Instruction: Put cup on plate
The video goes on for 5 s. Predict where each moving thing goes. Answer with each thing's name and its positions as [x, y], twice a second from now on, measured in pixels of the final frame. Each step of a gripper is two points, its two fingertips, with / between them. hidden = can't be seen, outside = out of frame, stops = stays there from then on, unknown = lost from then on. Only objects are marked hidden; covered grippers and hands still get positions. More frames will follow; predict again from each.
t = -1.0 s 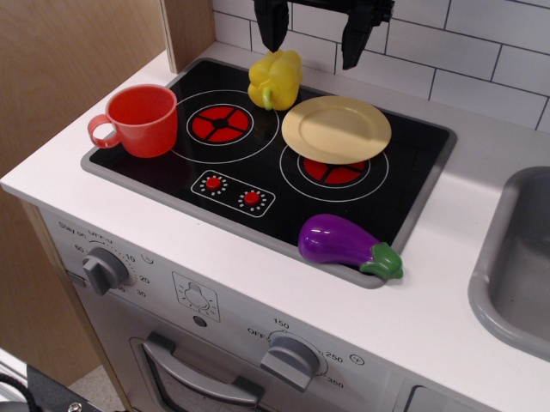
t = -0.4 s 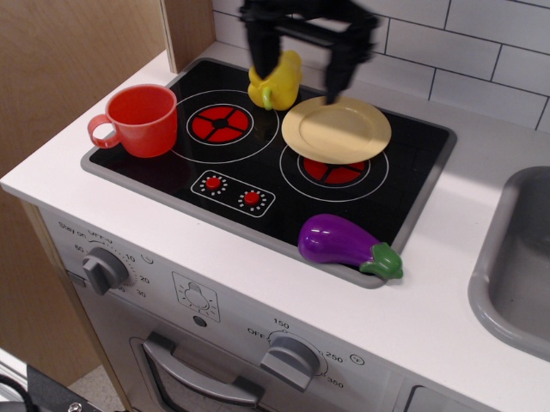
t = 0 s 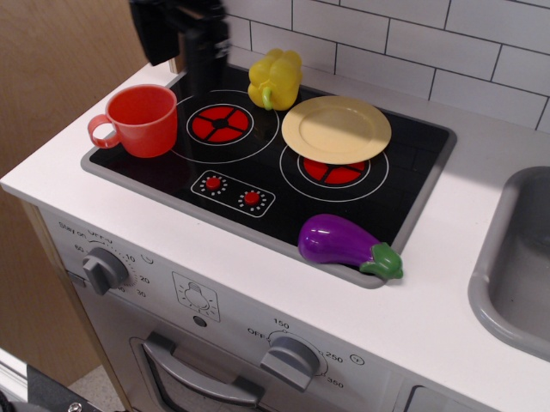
red cup: [137, 121] [137, 121] [137, 121] [137, 121] [142, 121] [153, 122] [207, 114] [273, 103] [327, 100] [333, 102] [329, 112]
black gripper: [156, 64]/[199, 96] [105, 77]/[119, 114] [58, 77]/[64, 116] [81, 102]/[87, 143] [94, 129]/[102, 160] [104, 154]/[116, 165] [156, 151]/[170, 158] [219, 140]/[233, 148] [274, 136]/[291, 145] [280, 136]/[297, 147] [277, 136]/[300, 152]

